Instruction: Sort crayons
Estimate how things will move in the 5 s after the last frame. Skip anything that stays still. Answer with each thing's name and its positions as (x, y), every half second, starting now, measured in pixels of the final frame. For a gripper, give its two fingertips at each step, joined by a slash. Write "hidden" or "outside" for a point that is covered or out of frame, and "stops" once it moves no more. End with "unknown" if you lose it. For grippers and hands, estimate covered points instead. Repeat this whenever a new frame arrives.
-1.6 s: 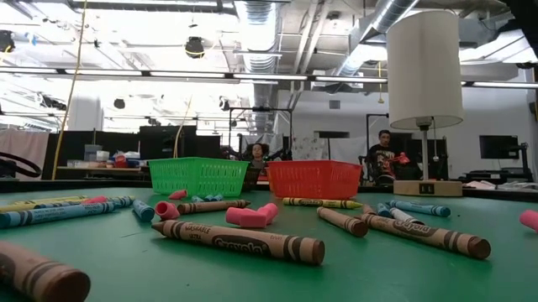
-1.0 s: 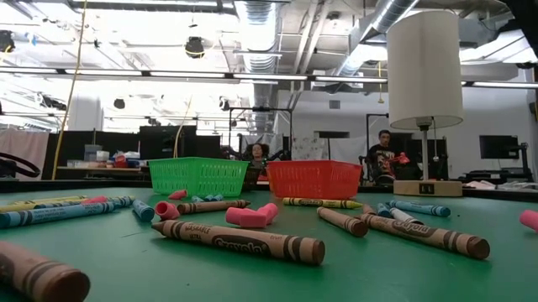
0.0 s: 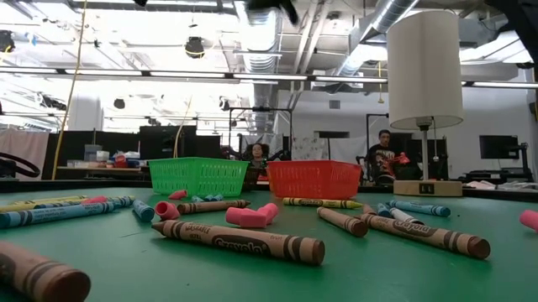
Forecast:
yellow crayon: hidden hidden hidden hidden hidden hidden hidden hidden hidden (124, 67) (213, 22)
robot's left gripper: outside (187, 19)/(198, 3) (177, 33)/(188, 18) (165, 44)/(176, 31) (61, 75)/(73, 59) outside outside outside outside (156, 48)/(156, 48) (226, 22)/(226, 22)
robot's right gripper: (248, 13)/(248, 13) (299, 115)/(299, 115) (295, 147)/(295, 147) (293, 150)/(297, 151) (284, 139)/(289, 142) (283, 139)/(288, 142) (281, 137)/(285, 140) (279, 135)/(283, 139) (272, 106)/(276, 111) (276, 39)/(279, 45) (266, 13)/(267, 21)

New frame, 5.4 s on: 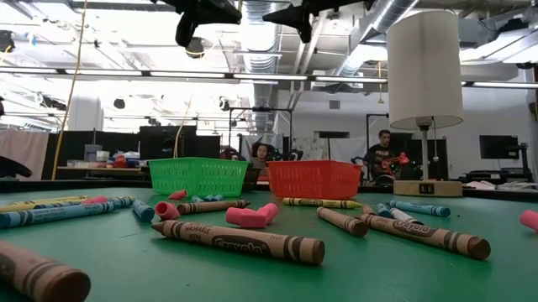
yellow crayon: (240, 11) (255, 14) (259, 20) (256, 23) (276, 70) (285, 95) (290, 110) (294, 122) hidden hidden hidden
yellow crayon: (52, 201) (52, 201) (52, 201) (52, 201) (52, 201) (52, 201) (52, 201) (52, 201) (52, 201) (53, 202) (74, 184)
robot's left gripper: (237, 20)/(237, 19) (253, 16)/(253, 16) (257, 24)/(257, 24) (255, 32)/(256, 29) (246, 54)/(250, 47) (237, 74)/(242, 65) (230, 83)/(235, 75) (116, 119)/(122, 113) (77, 137)/(99, 126) (50, 191)/(83, 186) (32, 210)/(45, 209)
robot's right gripper: outside/(262, 16) outside/(247, 19) (240, 9)/(242, 19) (243, 18)/(243, 19) (267, 59)/(267, 59) (292, 154)/(293, 154) (290, 166)/(294, 167) (292, 107)/(296, 110) (301, 82)/(305, 85) stops

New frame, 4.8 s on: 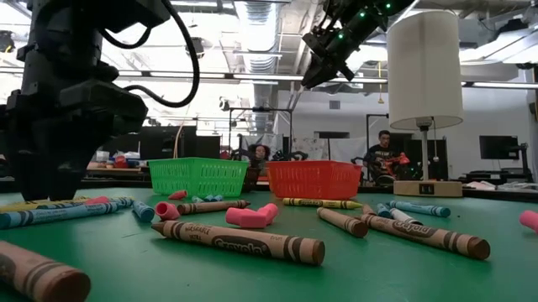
yellow crayon: (54, 202) (104, 157) (155, 113) (209, 45) (234, 7) (245, 3) (249, 6) (252, 11) (265, 44) (284, 89) hidden
robot's left gripper: (32, 210)/(59, 208) (41, 207)/(42, 207) (138, 132)/(139, 132) (216, 29)/(216, 28) (236, 8)/(236, 7) outside (250, 3)/(250, 3) (249, 7)/(249, 6) (242, 28)/(247, 17) (227, 60)/(236, 48) (215, 76)/(225, 65)
robot's right gripper: (302, 84)/(306, 86) (303, 85)/(307, 87) (300, 52)/(303, 56) (293, 4)/(294, 15) outside/(255, 10) outside/(251, 1) outside/(244, 7) (246, 2)/(246, 4) (255, 23)/(255, 23) (286, 134)/(286, 134) (290, 165)/(295, 167)

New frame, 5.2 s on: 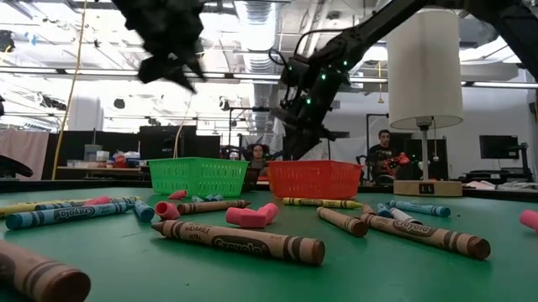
yellow crayon: (106, 201) (106, 201) (106, 201) (102, 201) (87, 200) (91, 200) (87, 200) (90, 200) (155, 117) (220, 33) (237, 4)
robot's left gripper: (194, 92)/(203, 80) (117, 107)/(131, 97) (119, 168)/(137, 161) (102, 193)/(119, 192) (94, 194)/(104, 194) (112, 192)/(123, 192) (106, 193)/(114, 193) (116, 192)/(117, 192) (170, 139)/(170, 139) (228, 22)/(228, 22) outside
robot's right gripper: (285, 156)/(294, 158) (278, 108)/(288, 112) (282, 105)/(291, 109) (282, 106)/(291, 110) (283, 107)/(291, 111) (284, 108)/(292, 112) (284, 108)/(292, 112) (284, 107)/(292, 111) (290, 56)/(297, 64) outside/(306, 5) outside/(270, 7)

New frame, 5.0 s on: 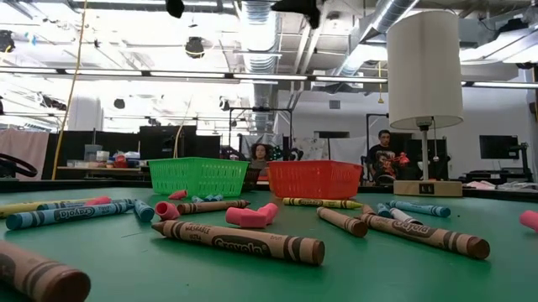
yellow crayon: (237, 4) (238, 3) (238, 4) (253, 30) (269, 57) (282, 107) (292, 161) hidden hidden hidden hidden
robot's left gripper: outside outside outside outside outside (208, 54)/(212, 51) (200, 67)/(206, 62) (149, 94)/(157, 85) (90, 146)/(103, 140) (95, 176)/(108, 172) (79, 214)/(91, 214)
robot's right gripper: outside/(270, 7) outside/(243, 12) outside/(238, 9) (234, 4)/(235, 9) (244, 29)/(245, 30) (293, 128)/(293, 128) (296, 166)/(302, 168) (294, 122)/(302, 126) (309, 94)/(316, 98) stops

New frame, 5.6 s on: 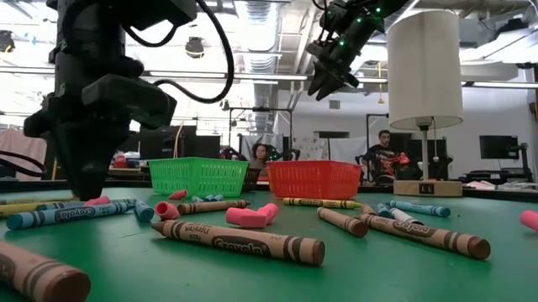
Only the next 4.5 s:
yellow crayon: (50, 201) (127, 125) (204, 49) (250, 3) hidden (257, 1) (256, 2) (281, 55) (297, 135) hidden
robot's left gripper: (100, 195)/(100, 195) (205, 86)/(205, 86) outside outside outside outside outside (237, 36)/(244, 22) (223, 66)/(232, 52) (211, 78)/(221, 65)
robot's right gripper: (308, 94)/(316, 98) (305, 46)/(310, 54) (303, 3)/(306, 15) outside/(271, 0) outside/(252, 1) outside/(246, 1) outside (277, 59)/(277, 59) (295, 146)/(295, 146) (295, 155)/(303, 156)

